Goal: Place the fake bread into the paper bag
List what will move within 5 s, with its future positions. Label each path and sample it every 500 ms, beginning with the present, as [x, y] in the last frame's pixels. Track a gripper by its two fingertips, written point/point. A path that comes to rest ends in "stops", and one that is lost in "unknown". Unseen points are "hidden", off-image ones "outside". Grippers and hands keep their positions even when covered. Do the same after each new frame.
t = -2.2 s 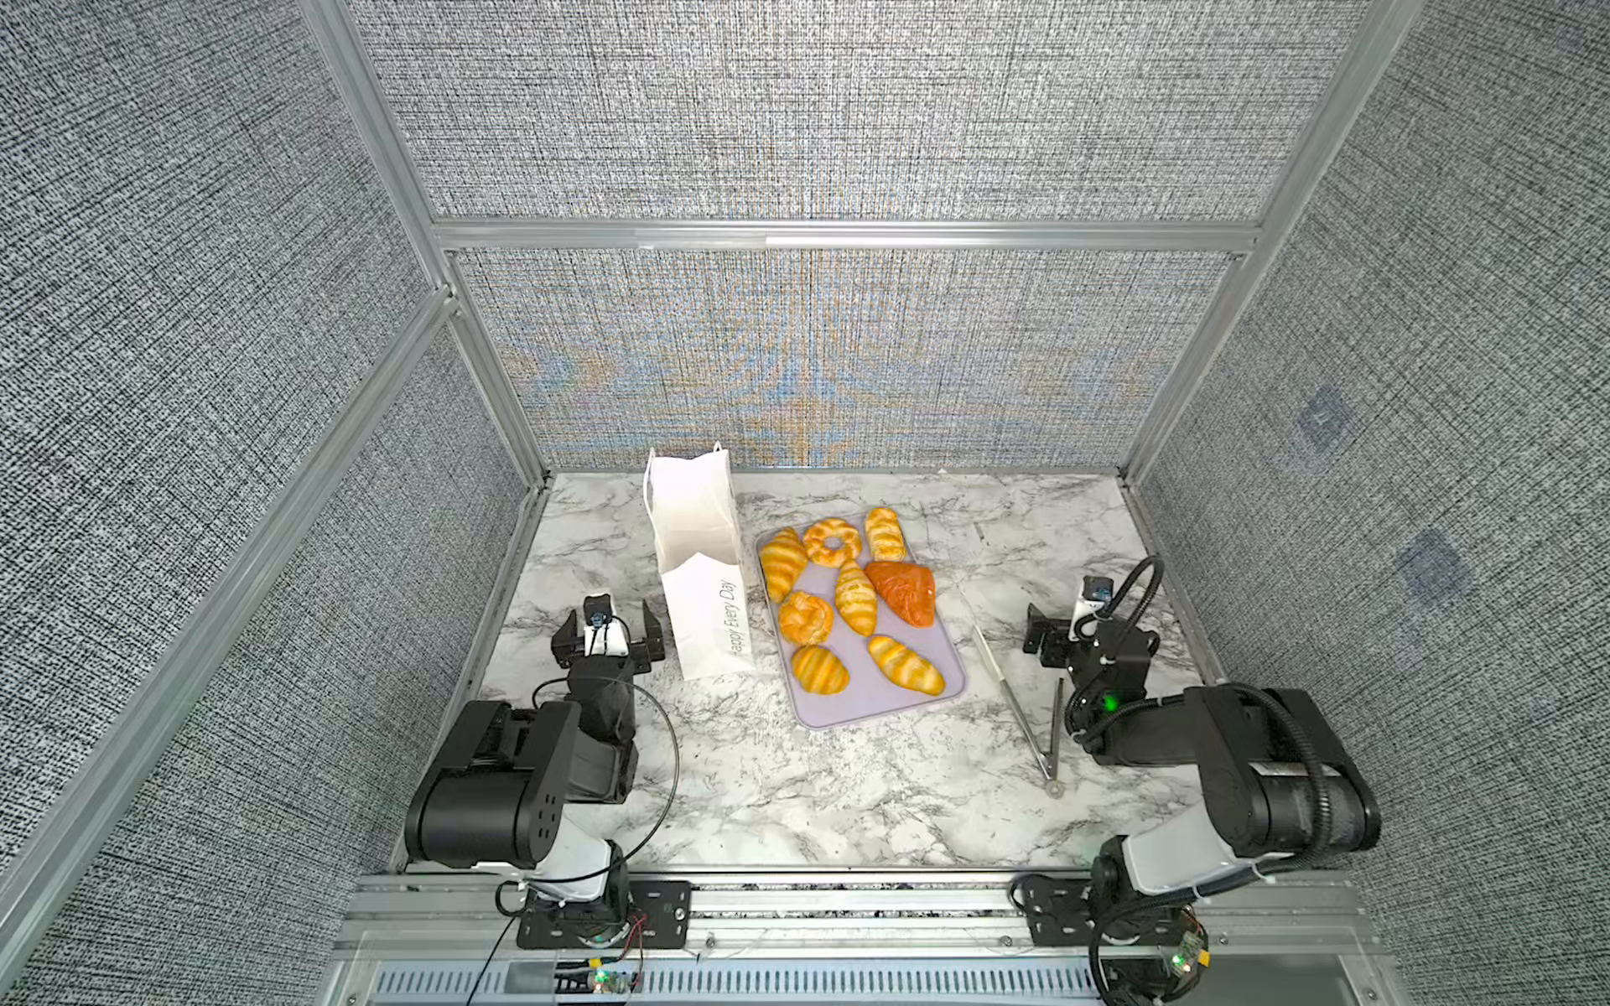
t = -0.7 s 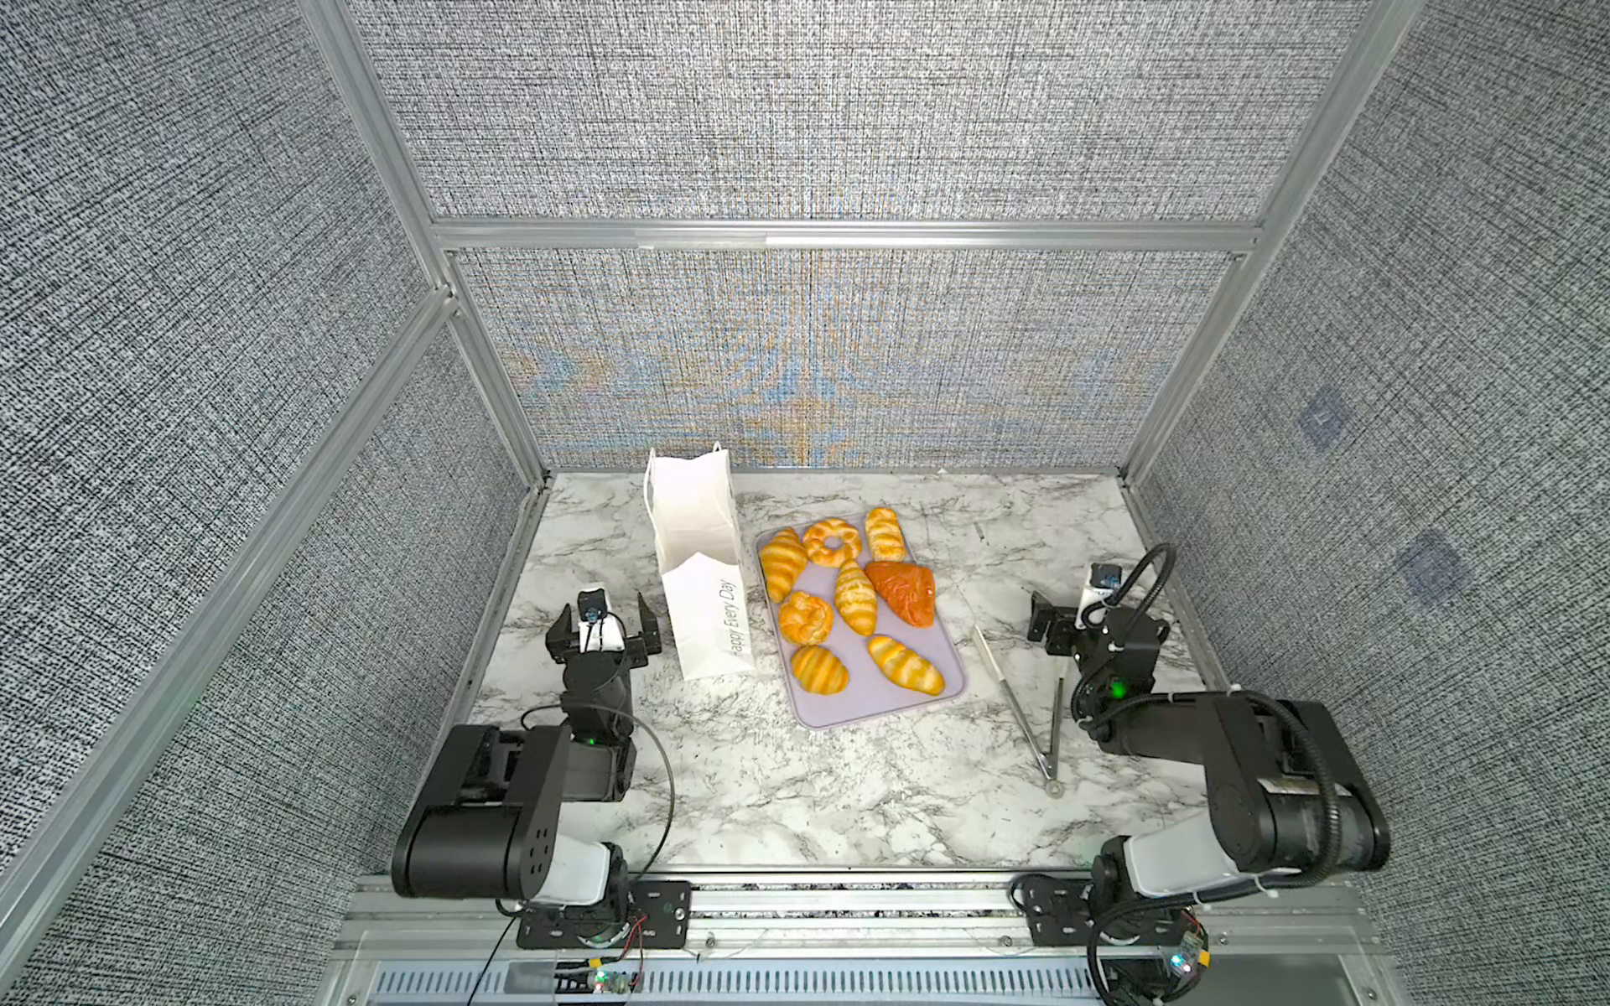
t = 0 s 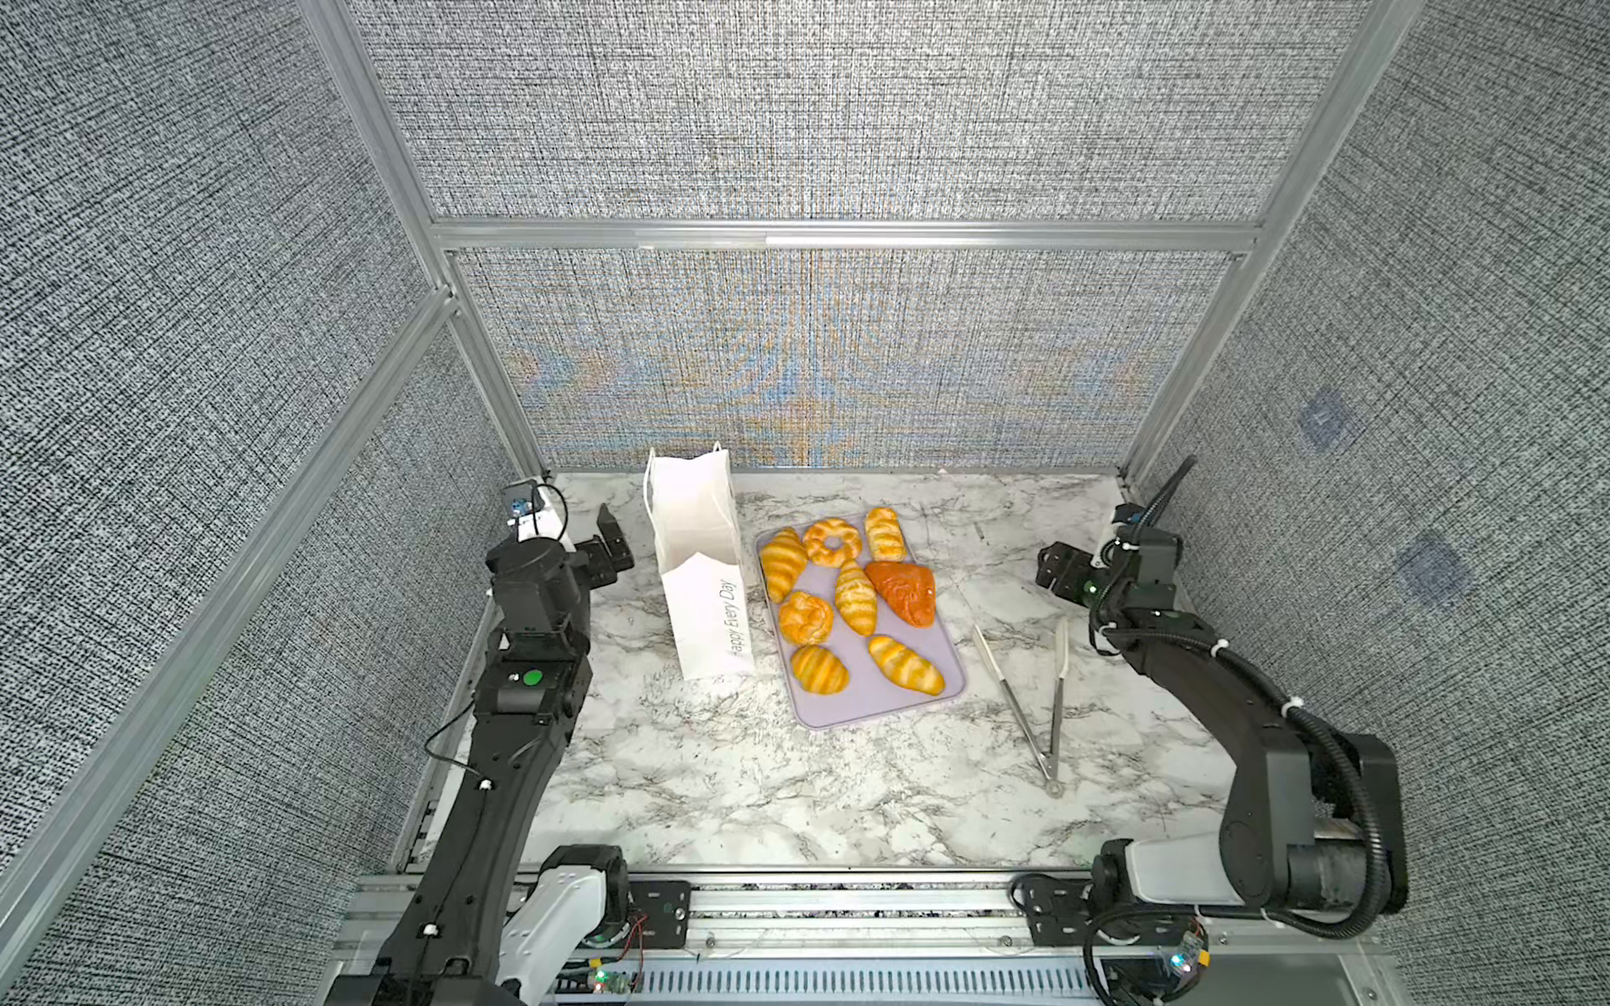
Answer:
white paper bag: [699, 566] [699, 566] [699, 566] [699, 566] [703, 565] [708, 562] [713, 542] [712, 526] stops
robot's left gripper: [526, 531]/[603, 510] [579, 535]/[640, 532] [624, 532]/[657, 531] [649, 527]/[671, 526] [654, 538]/[671, 535] [665, 528]/[667, 527] [666, 506]/[669, 505] [666, 501]/[669, 500] [649, 510]/[679, 498] [627, 517]/[676, 499] [602, 524]/[670, 504]
robot's right gripper: [1040, 553]/[1089, 573] [1032, 557]/[1084, 577] [1032, 561]/[1085, 580] [1030, 562]/[1084, 580] [1033, 567]/[1088, 584] [1034, 569]/[1090, 586] [1037, 580]/[1094, 596] [1038, 602]/[1095, 618] [1039, 652]/[1086, 668] [1043, 689]/[1074, 703] [1039, 704]/[1058, 712]

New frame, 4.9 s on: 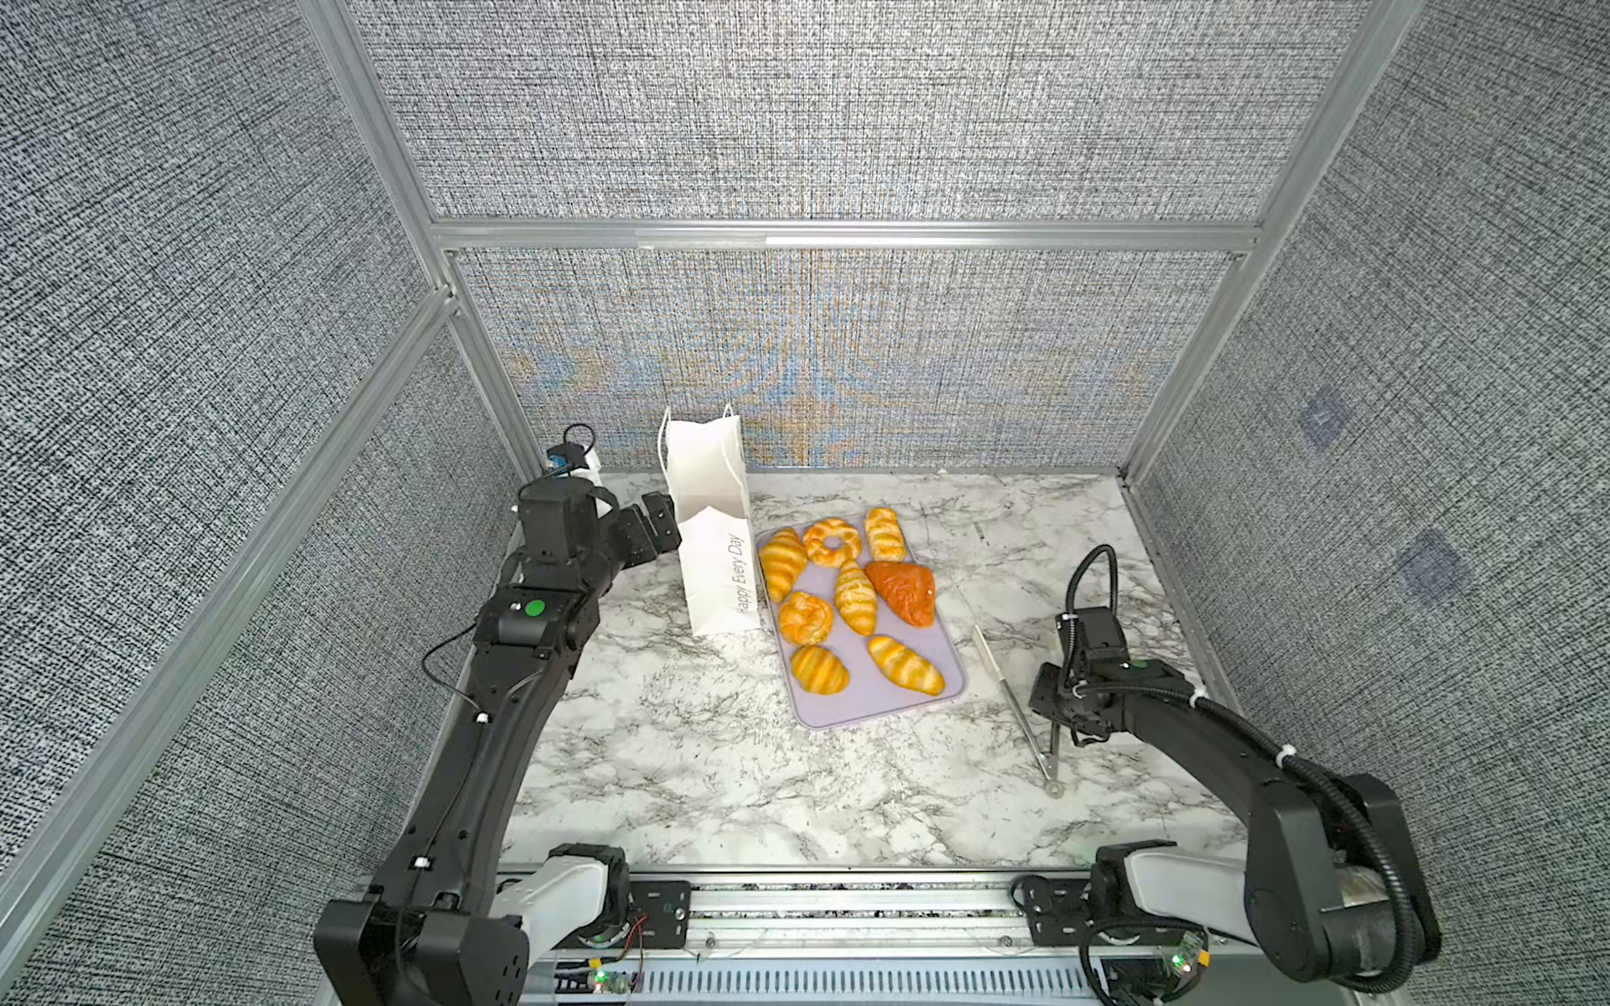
metal tongs with white slotted tips: [1034, 702] [1030, 670] [1023, 611] [985, 545] [952, 517] [933, 506] [933, 506] [936, 503] [925, 508] [914, 513] [913, 513]
robot's left gripper: [604, 521]/[671, 501] [609, 521]/[679, 505] [669, 487]/[744, 494] [784, 457]/[842, 492] [873, 470]/[900, 493] [902, 482]/[914, 494] [912, 482]/[919, 492] [902, 482]/[911, 491] [909, 484]/[914, 495] stops
robot's right gripper: [1039, 700]/[1061, 710] [1045, 690]/[1049, 692] [1040, 623]/[1044, 625] [986, 565]/[989, 566] [953, 536]/[955, 538] [923, 533]/[925, 535] [927, 531]/[928, 533] [923, 534]/[924, 536] [908, 537]/[910, 539] stops

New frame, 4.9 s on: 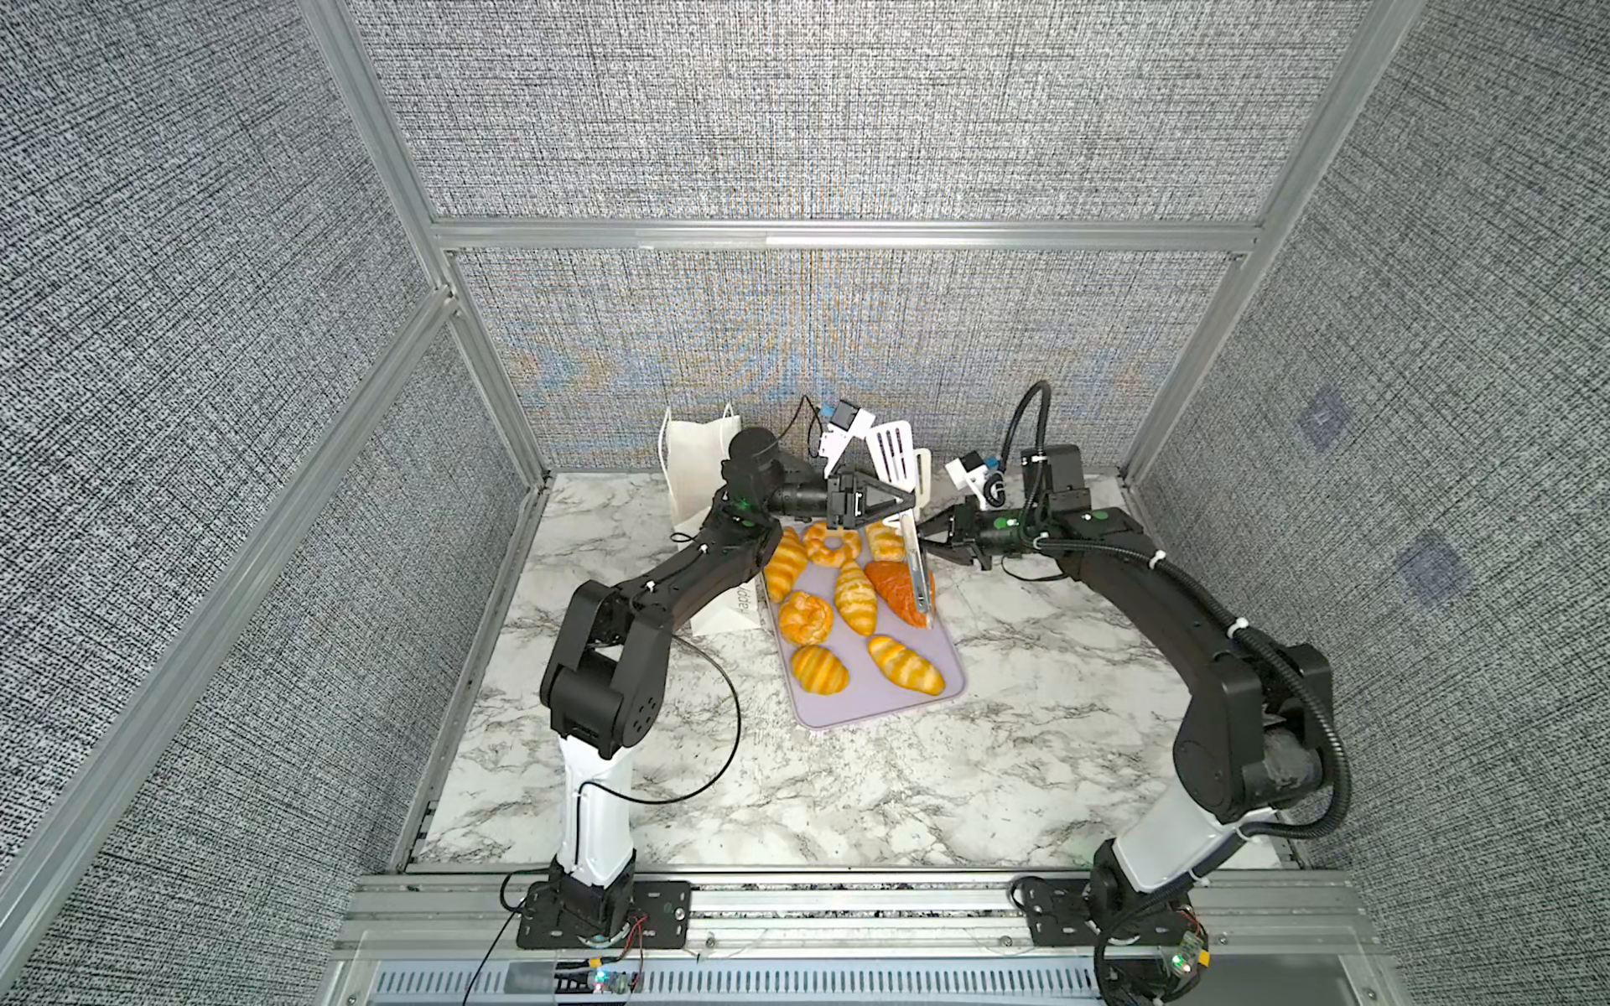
robot's right gripper: [906, 537]/[908, 539] [906, 538]/[908, 540] [910, 531]/[915, 537] [944, 519]/[963, 534] [919, 523]/[938, 535] [899, 515]/[918, 527] [893, 508]/[910, 519] [892, 506]/[910, 518] [894, 508]/[907, 516] [906, 512]/[919, 520] [905, 511]/[919, 520]

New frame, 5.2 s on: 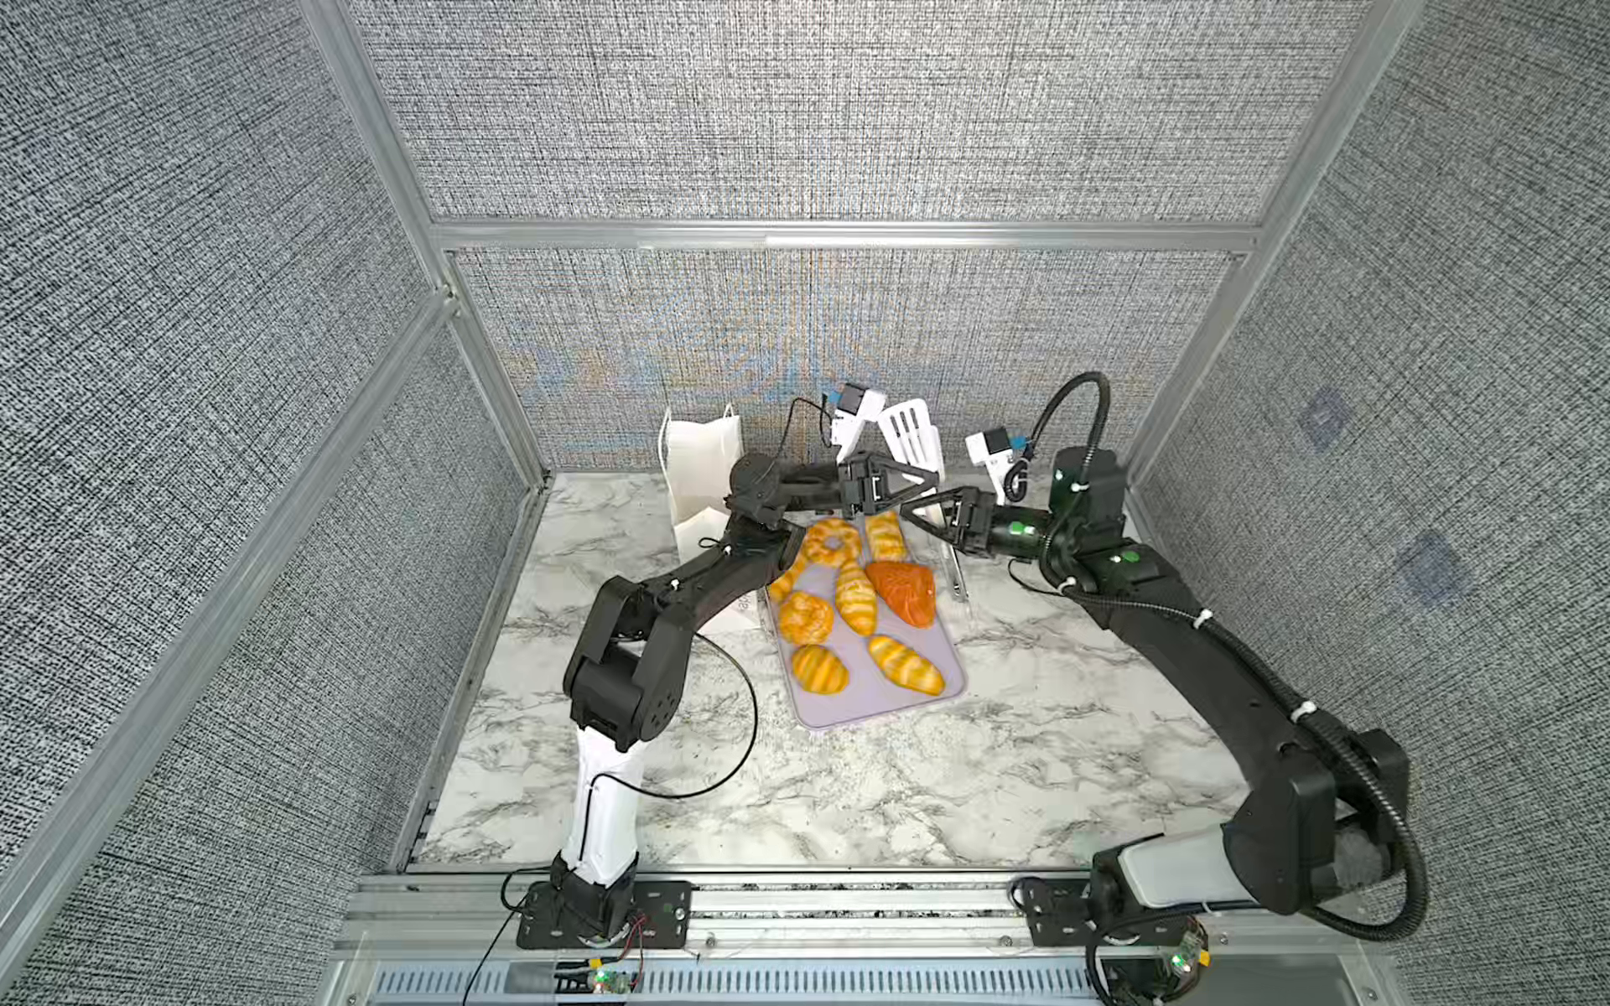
metal tongs with white slotted tips: [936, 495] [938, 493] [940, 493] [957, 499] [991, 519] [1017, 543] [1001, 578] [974, 630] [957, 650] [943, 661] [941, 656]
robot's left gripper: [939, 477]/[938, 478] [941, 477]/[941, 479] [943, 477]/[942, 478] [944, 474]/[940, 481] [924, 467]/[922, 477] [910, 458]/[921, 465] [884, 459]/[916, 471] [852, 446]/[897, 470] [824, 440]/[877, 470] [751, 426]/[818, 453] [714, 434]/[784, 456]
robot's right gripper: [904, 510]/[919, 520] [904, 507]/[919, 518] [906, 507]/[919, 516] [927, 511]/[941, 520] [960, 531]/[984, 543] [983, 563]/[1016, 574] [978, 599]/[1020, 602] [963, 663]/[1004, 650] [959, 693]/[996, 672] [951, 695]/[982, 669] [954, 686]/[981, 658]

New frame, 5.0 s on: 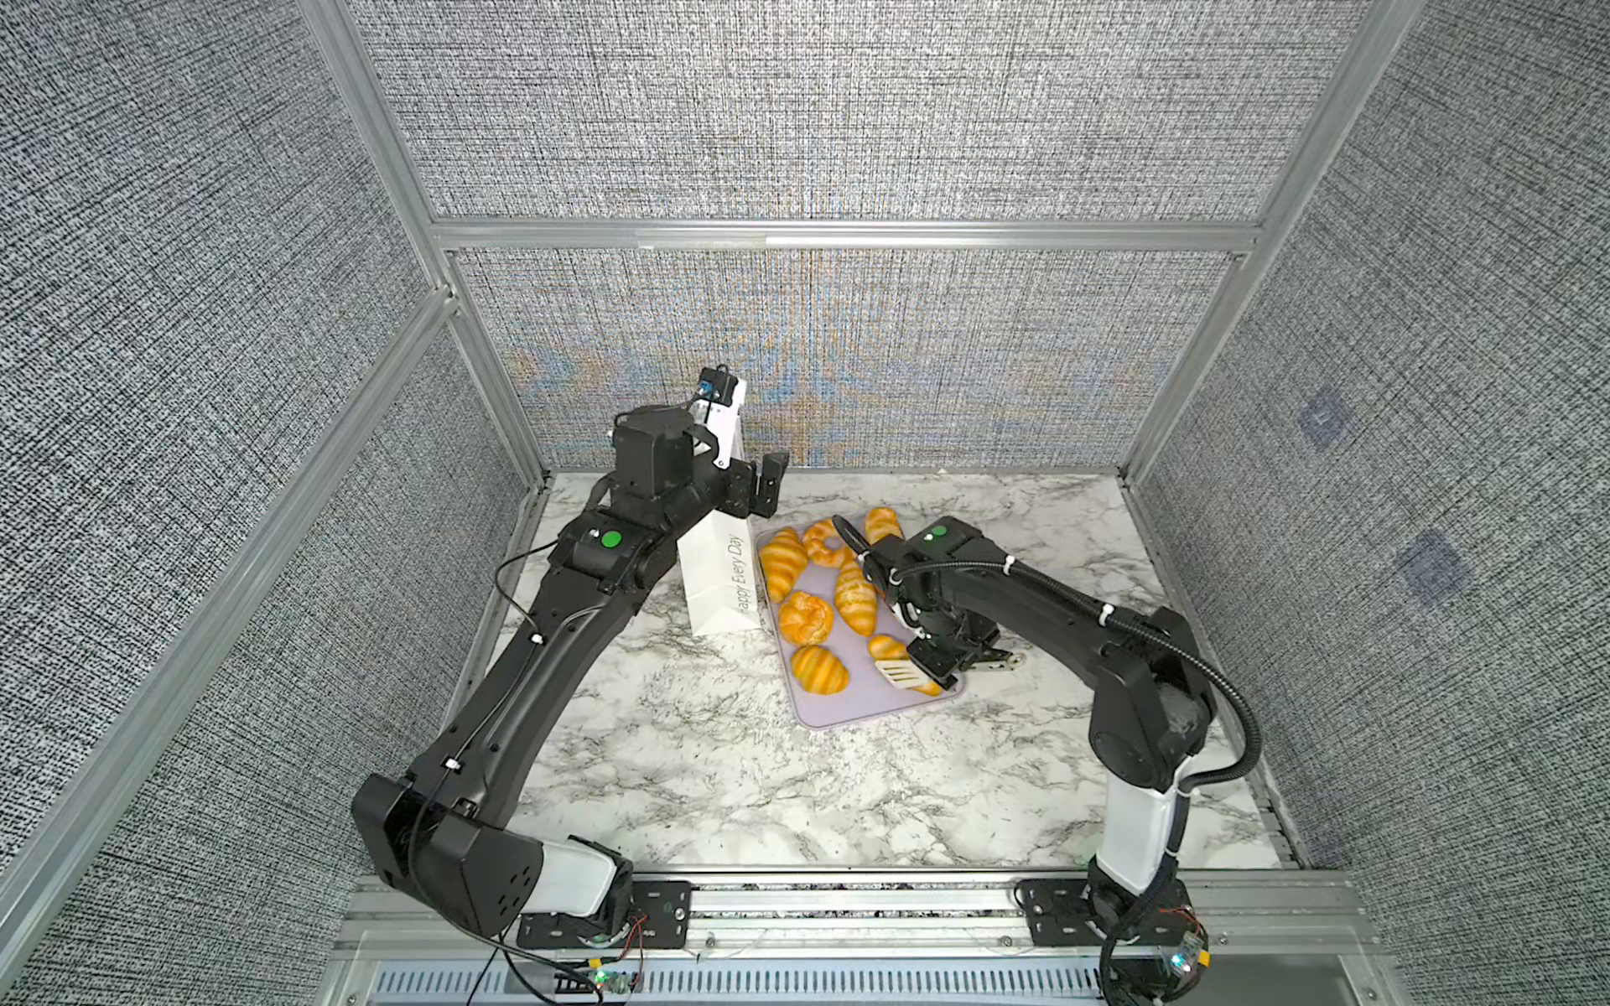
metal tongs with white slotted tips: [941, 656] [940, 658] [939, 660] [938, 661] [934, 637] [907, 595] [866, 566] [824, 543] [782, 523] [775, 508] [767, 493]
oblong striped bread loaf: [906, 664] [906, 664] [906, 664] [906, 661] [892, 625] [856, 570] [800, 530] [750, 499] [714, 478] [713, 456] [712, 435]
robot's left gripper: [714, 434]/[784, 456] [695, 437]/[768, 457] [662, 435]/[737, 449] [631, 440]/[707, 446] [593, 450]/[669, 448] [594, 465]/[665, 458] [602, 479]/[669, 470] [605, 490]/[672, 480] [607, 494]/[672, 485] stops
robot's right gripper: [954, 686]/[981, 658] [951, 688]/[976, 661] [956, 689]/[973, 667] [958, 685]/[969, 673] [952, 664]/[963, 654] [909, 618]/[921, 610] [852, 586]/[864, 578] [816, 575]/[827, 568] [773, 547]/[785, 542] [753, 518]/[765, 515] [758, 509]/[771, 504]

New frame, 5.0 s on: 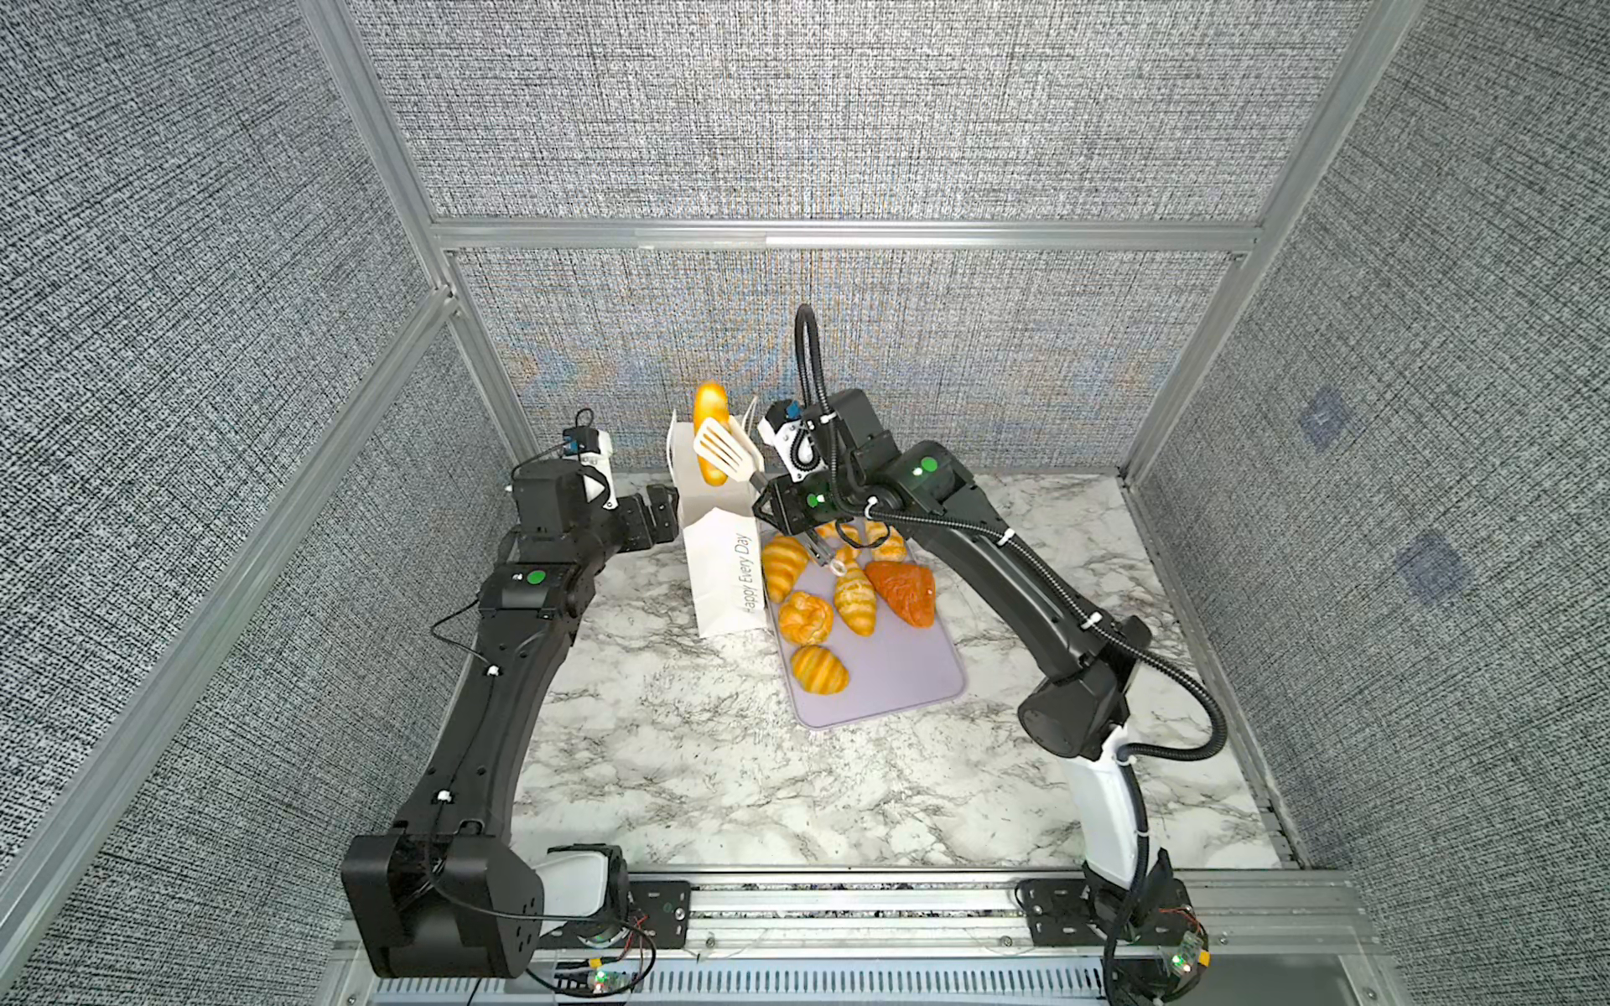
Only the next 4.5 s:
metal tongs with white slotted tips: [767, 493] [785, 500] [787, 501] [783, 500] [813, 499] [850, 498] [918, 568] [934, 587] [946, 607] [941, 633]
robot's left gripper: [611, 502]/[675, 493] [620, 501]/[683, 491] [627, 501]/[689, 493] [627, 501]/[688, 493] [624, 487]/[686, 481] [632, 495]/[683, 486] [641, 502]/[679, 493] [651, 491]/[682, 483] [658, 501]/[666, 498] [653, 524]/[657, 522]
robot's right gripper: [758, 509]/[772, 504] [773, 520]/[793, 512] [771, 524]/[798, 514] [764, 527]/[795, 513] [765, 528]/[796, 511] [826, 520]/[857, 502] [905, 598]/[936, 580] [930, 616]/[960, 596] [942, 639]/[971, 619] [938, 657]/[965, 637]

